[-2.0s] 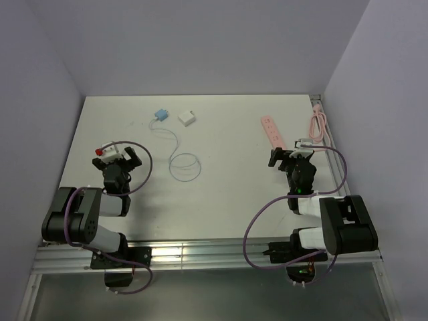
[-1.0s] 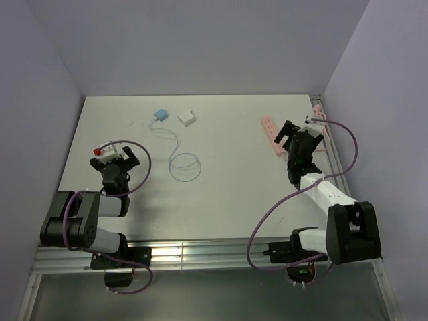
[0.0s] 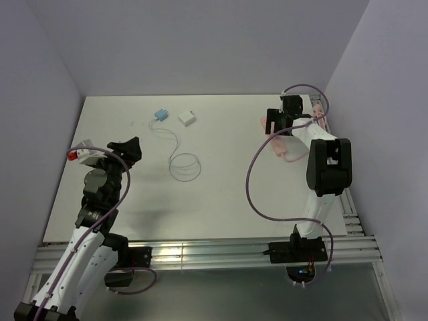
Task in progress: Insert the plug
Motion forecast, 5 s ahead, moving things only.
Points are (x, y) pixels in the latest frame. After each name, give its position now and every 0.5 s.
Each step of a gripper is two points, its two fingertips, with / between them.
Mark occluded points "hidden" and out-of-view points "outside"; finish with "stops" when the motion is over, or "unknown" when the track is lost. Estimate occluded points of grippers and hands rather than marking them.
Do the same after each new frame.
pink power strip: (274, 136) (274, 136) (250, 154) (248, 162) (249, 167) stops
white plug adapter: (187, 118) (187, 118) (187, 118) (187, 118) (187, 118) (187, 118) (189, 109) (191, 99) (195, 92) (223, 130) (221, 142)
robot's left gripper: (119, 148)/(135, 137) (122, 137)/(141, 130) (144, 126)/(163, 119) (159, 104)/(179, 98) (172, 106)/(189, 113) (179, 107)/(191, 117) (180, 115)/(189, 122) (182, 116)/(190, 123) (189, 93)/(197, 94) (217, 135)/(229, 139) (213, 147)/(226, 149)
robot's right gripper: (268, 132)/(286, 133) (266, 138)/(278, 137) (246, 154)/(255, 151) (241, 166)/(257, 163) (238, 161)/(256, 156) (242, 168)/(259, 163) (240, 172)/(257, 167) (242, 169)/(261, 167) (243, 161)/(263, 162) (234, 137)/(250, 144) (231, 137)/(243, 142)

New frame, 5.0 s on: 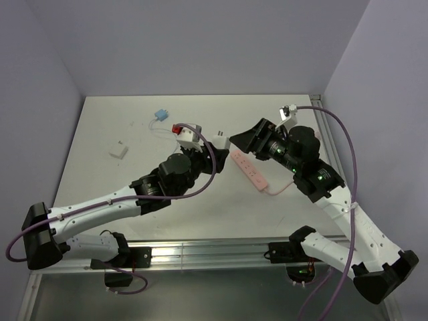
white plug adapter: (221, 142) (223, 146) (227, 159) (221, 183) (222, 192) (219, 193) (210, 187) (206, 170) (208, 159) (207, 151) (205, 146)
robot's left gripper: (213, 147)/(226, 149) (217, 151)/(231, 153) (208, 155)/(223, 170) (210, 178)/(213, 195) (216, 183)/(218, 199) (219, 185)/(218, 198) (215, 185)/(216, 191) (200, 164)/(203, 168) (205, 160)/(206, 159) (206, 153)/(204, 146) (205, 148)/(202, 141)
robot's right gripper: (231, 137)/(243, 142) (223, 143)/(229, 145) (226, 154)/(232, 152) (220, 181)/(222, 176) (220, 190)/(220, 184) (216, 190)/(216, 184) (214, 188)/(218, 173) (215, 172)/(224, 166) (220, 176)/(230, 162) (209, 163)/(222, 144) (201, 150)/(212, 135)

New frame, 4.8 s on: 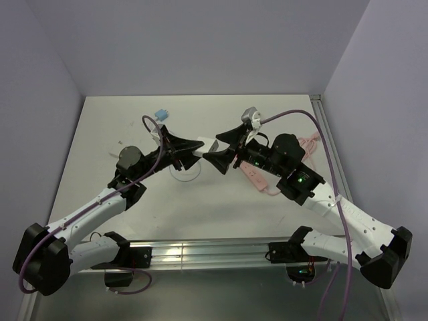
robot's left gripper: (206, 150)/(203, 143) (205, 147)/(202, 140) (205, 148)/(201, 141) (204, 148)/(200, 140) (191, 159)/(188, 138) (171, 161)/(178, 148) (171, 162)/(182, 152) (174, 164)/(184, 155) stops
robot's right gripper: (203, 153)/(215, 136) (200, 154)/(209, 135) (196, 154)/(205, 136) (194, 151)/(202, 136) (206, 140)/(219, 132) (232, 146)/(246, 140) (238, 153)/(250, 146) (236, 155)/(247, 148) (236, 152)/(248, 145) (236, 152)/(247, 146) (239, 155)/(250, 150)

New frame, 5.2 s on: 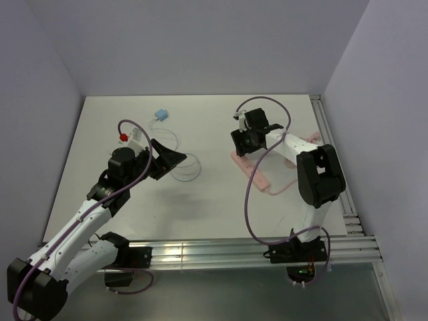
pink power strip: (250, 171) (250, 171) (249, 172) (246, 174) (245, 174) (241, 175) stops
robot's left gripper: (174, 165)/(185, 156) (174, 165)/(184, 156) (173, 166)/(183, 158) (172, 168)/(182, 160) (172, 171)/(182, 163) (171, 171)/(181, 163) (165, 163)/(180, 153) (148, 123)/(168, 111) (118, 134)/(132, 118) (112, 152)/(123, 136) (112, 158)/(121, 142)
robot's right gripper: (239, 154)/(250, 150) (237, 155)/(249, 150) (237, 156)/(249, 151) (235, 158)/(248, 155) (234, 158)/(247, 157) (225, 159)/(244, 156) (225, 155)/(246, 152) (236, 150)/(259, 149) (234, 163)/(256, 161) stops

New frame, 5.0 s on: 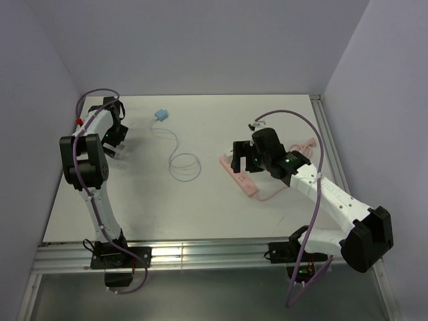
white plug adapter: (118, 150) (118, 150) (124, 144) (168, 123) (197, 145) (204, 155) (205, 158) (207, 161) (214, 182) (212, 188) (213, 190)
robot's left gripper: (112, 158)/(121, 142) (117, 157)/(122, 147) (122, 153)/(130, 142) (165, 121)/(172, 116) (200, 146)/(201, 148) (205, 156)/(204, 162) (207, 160)/(205, 166) (202, 156)/(208, 166) (199, 152)/(209, 155) (207, 175)/(216, 175) (209, 184)/(218, 185)
robot's right gripper: (232, 166)/(254, 163) (230, 167)/(252, 164) (231, 167)/(253, 165) (222, 164)/(241, 160) (206, 155)/(215, 148) (208, 157)/(211, 147) (206, 157)/(207, 148) (208, 161)/(213, 151) (211, 183)/(217, 170) (209, 188)/(215, 174) (210, 188)/(217, 174)

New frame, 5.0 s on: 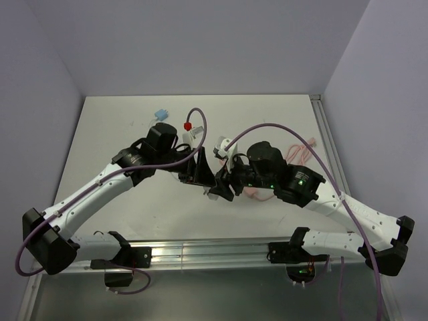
white plug adapter: (213, 191) (211, 188) (209, 187) (204, 198) (200, 205) (199, 205) (200, 198) (201, 193) (200, 193) (202, 196) (202, 197)
robot's left gripper: (210, 185)/(218, 185) (215, 190)/(220, 190) (208, 184)/(212, 186) (204, 193)/(204, 199) (202, 202)/(201, 208) (202, 203)/(200, 210) (192, 192)/(192, 211) (196, 184)/(196, 193) (197, 188)/(197, 194) (199, 189)/(199, 195) (198, 191)/(198, 197)
robot's right gripper: (210, 189)/(217, 174) (209, 190)/(216, 176) (216, 189)/(232, 170) (216, 211)/(219, 197) (207, 212)/(207, 198) (203, 207)/(202, 200) (204, 199)/(204, 193) (204, 194)/(204, 188) (204, 195)/(204, 188) (199, 193)/(199, 184) (197, 195)/(197, 187)

